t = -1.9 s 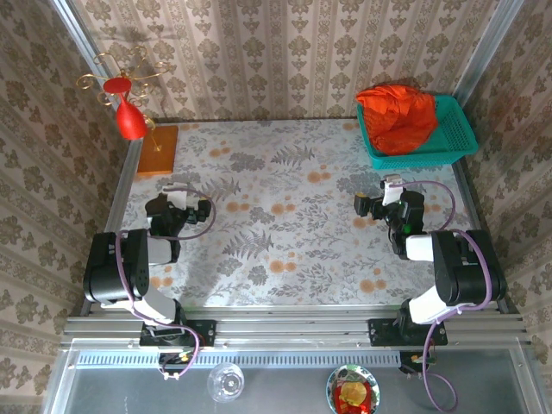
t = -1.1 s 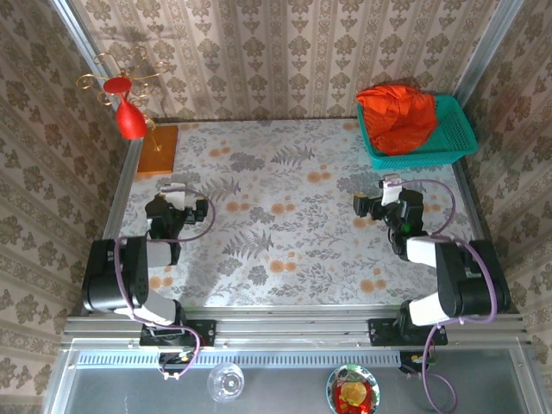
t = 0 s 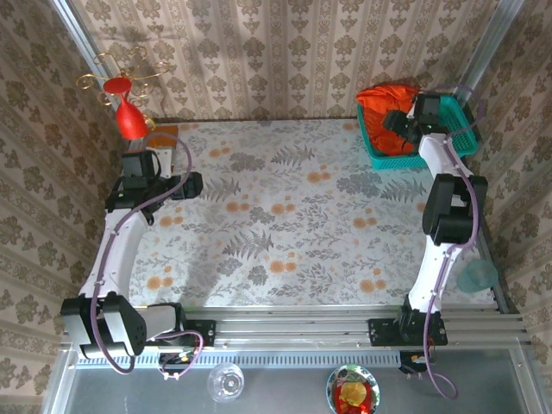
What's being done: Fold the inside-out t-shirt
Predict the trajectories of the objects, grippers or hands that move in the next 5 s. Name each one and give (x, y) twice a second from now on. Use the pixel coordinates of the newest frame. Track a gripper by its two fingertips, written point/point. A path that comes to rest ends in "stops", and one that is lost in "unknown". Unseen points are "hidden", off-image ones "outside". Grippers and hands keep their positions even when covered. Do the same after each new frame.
orange t-shirt: (398, 118) (398, 118) (398, 118) (390, 105) (341, 116) (308, 178) (292, 221) stops
teal plastic basket: (416, 130) (416, 130) (416, 130) (416, 131) (414, 144) (414, 147) (414, 143) (415, 135) (417, 129) stops
robot's left gripper: (166, 182)/(197, 180) (167, 192)/(197, 190) (168, 192)/(198, 191) (168, 193)/(198, 192) (165, 184)/(196, 183) (180, 177)/(210, 178) (201, 197)/(229, 198) (203, 202)/(230, 202) (199, 203)/(227, 203) (205, 217)/(228, 216) (216, 239)/(232, 238)
robot's right gripper: (388, 120)/(404, 128) (391, 125)/(408, 130) (393, 142)/(398, 143) (402, 104)/(402, 104) (351, 54)/(351, 54) (314, 91)/(314, 91) (387, 171)/(409, 183) (383, 154)/(401, 170) (376, 130)/(390, 147) (367, 116)/(383, 129) (321, 172)/(338, 172)

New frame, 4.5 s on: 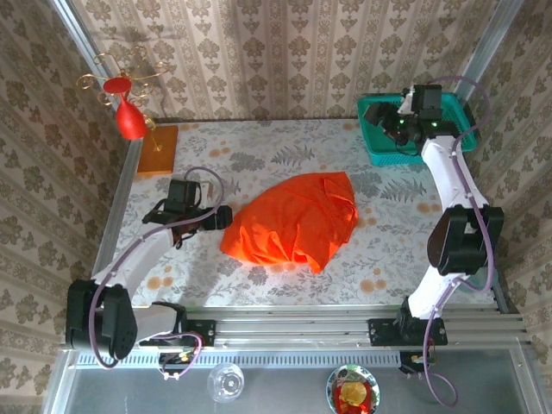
orange t-shirt: (292, 221) (292, 221) (292, 221) (289, 218) (270, 186) (260, 141) (278, 213) (278, 213) (278, 205) (279, 183) (280, 170)
robot's left gripper: (205, 216)/(228, 215) (216, 239)/(232, 238) (221, 247)/(233, 246) (224, 246)/(226, 246) (192, 163)/(192, 163) (169, 187)/(181, 183) (221, 201)/(235, 201) (228, 232)/(247, 235) (239, 227)/(253, 227) (237, 206)/(237, 206) (190, 129)/(190, 129)
robot's right gripper: (367, 116)/(384, 128) (321, 171)/(338, 171) (320, 174)/(331, 172) (326, 177)/(327, 177) (343, 111)/(343, 111) (392, 160)/(394, 160) (372, 199)/(386, 201) (361, 207)/(378, 207) (362, 203)/(381, 205) (370, 194)/(370, 194) (403, 118)/(403, 118)

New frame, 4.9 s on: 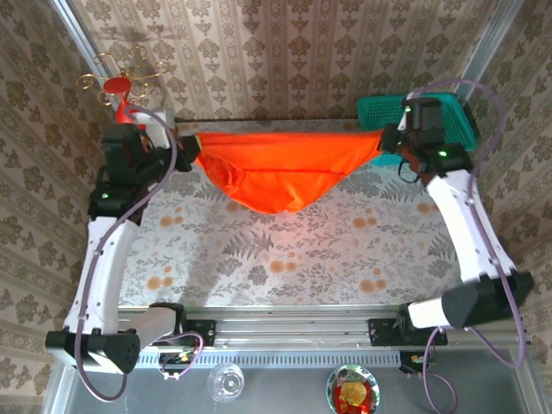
orange t-shirt: (280, 166) (277, 186) (274, 205) (271, 221) (271, 221) (271, 221) (270, 220) (270, 220) (268, 218) (267, 216) (265, 214)
robot's left gripper: (198, 139)/(198, 139) (163, 96)/(163, 97) (222, 117)/(231, 116) (249, 160)/(260, 162) (239, 206)/(250, 206) (241, 206)/(252, 207) (241, 207)/(252, 207) (265, 224)/(277, 232) (269, 241)/(284, 256) (280, 243)/(283, 246) (278, 205)/(278, 206)
robot's right gripper: (392, 134)/(392, 134) (429, 87)/(430, 87) (365, 188)/(375, 194) (330, 212)/(341, 214) (307, 254)/(313, 253) (307, 255)/(312, 253) (305, 255)/(306, 254) (297, 242)/(297, 242) (291, 238)/(291, 238) (291, 231)/(291, 231) (303, 233)/(311, 232)

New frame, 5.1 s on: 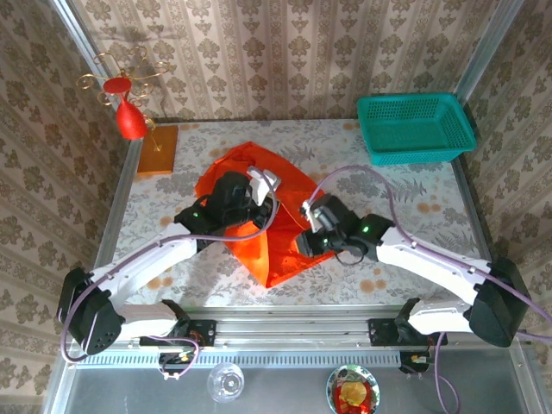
orange t-shirt: (265, 214) (266, 213) (268, 211) (271, 213) (285, 222) (281, 215) (284, 198) (279, 223) (274, 229) (270, 217) (280, 225)
robot's left gripper: (277, 201)/(278, 201) (274, 209)/(274, 209) (277, 202)/(277, 202) (275, 198)/(275, 199) (244, 179)/(244, 179) (225, 200)/(225, 200) (192, 207)/(192, 207) (186, 197)/(187, 197) (197, 183)/(198, 183) (205, 147)/(208, 147) (226, 173)/(239, 175)
robot's right gripper: (299, 244)/(305, 242) (270, 246)/(273, 245) (237, 200)/(248, 195) (247, 208)/(262, 202) (288, 228)/(289, 227) (291, 198)/(292, 198) (347, 174)/(348, 174) (365, 211)/(381, 218) (313, 236)/(331, 234) (323, 234)/(324, 234) (322, 237)/(336, 236)

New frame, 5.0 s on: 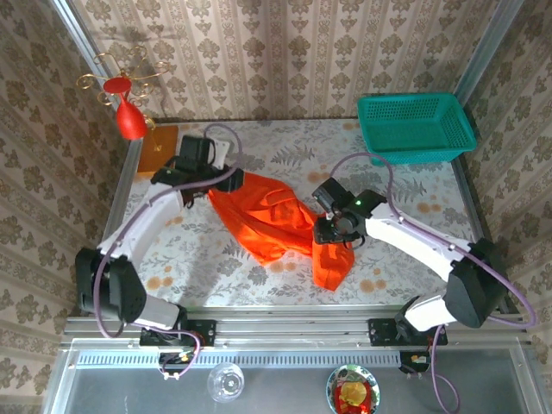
orange t-shirt: (280, 225) (280, 223) (279, 223) (279, 223) (279, 223) (281, 221) (282, 219) (267, 227) stops
robot's left gripper: (226, 174)/(240, 176) (239, 234)/(252, 234) (245, 230)/(257, 228) (244, 234)/(257, 229) (247, 234)/(255, 231) (241, 222)/(241, 221) (210, 201)/(211, 201) (212, 232)/(219, 229) (222, 252)/(234, 247) (223, 253)/(229, 250) (212, 238)/(212, 238)
robot's right gripper: (321, 237)/(335, 236) (278, 240)/(292, 236) (282, 238)/(282, 238) (280, 238)/(280, 238) (281, 235)/(281, 235) (288, 219)/(288, 219) (271, 201)/(272, 201) (244, 240)/(244, 240) (242, 242)/(242, 242) (243, 244)/(243, 244) (255, 226)/(255, 226)

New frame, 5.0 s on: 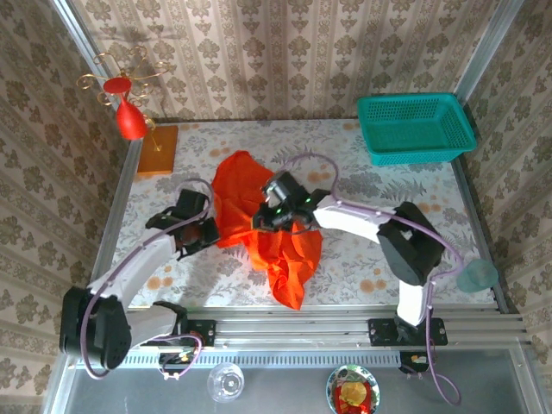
orange t-shirt: (268, 224) (270, 220) (271, 217) (271, 217) (271, 217) (286, 197) (285, 170) (279, 152) (302, 151) (324, 149) (277, 214)
robot's left gripper: (212, 239)/(212, 239) (204, 215)/(204, 215) (200, 212)/(200, 212) (200, 211)/(200, 211) (199, 211)/(200, 211) (198, 202)/(198, 202) (196, 157)/(196, 157) (173, 115)/(173, 115) (165, 103)/(165, 103) (214, 142)/(219, 144) (213, 166)/(220, 167)
robot's right gripper: (254, 227)/(254, 227) (292, 195)/(292, 195) (284, 248)/(295, 247) (282, 266)/(295, 266) (282, 263)/(284, 263) (323, 214)/(323, 214) (399, 120)/(400, 120) (420, 101)/(420, 101) (418, 102)/(418, 102) (389, 83)/(389, 83) (355, 222)/(355, 222)

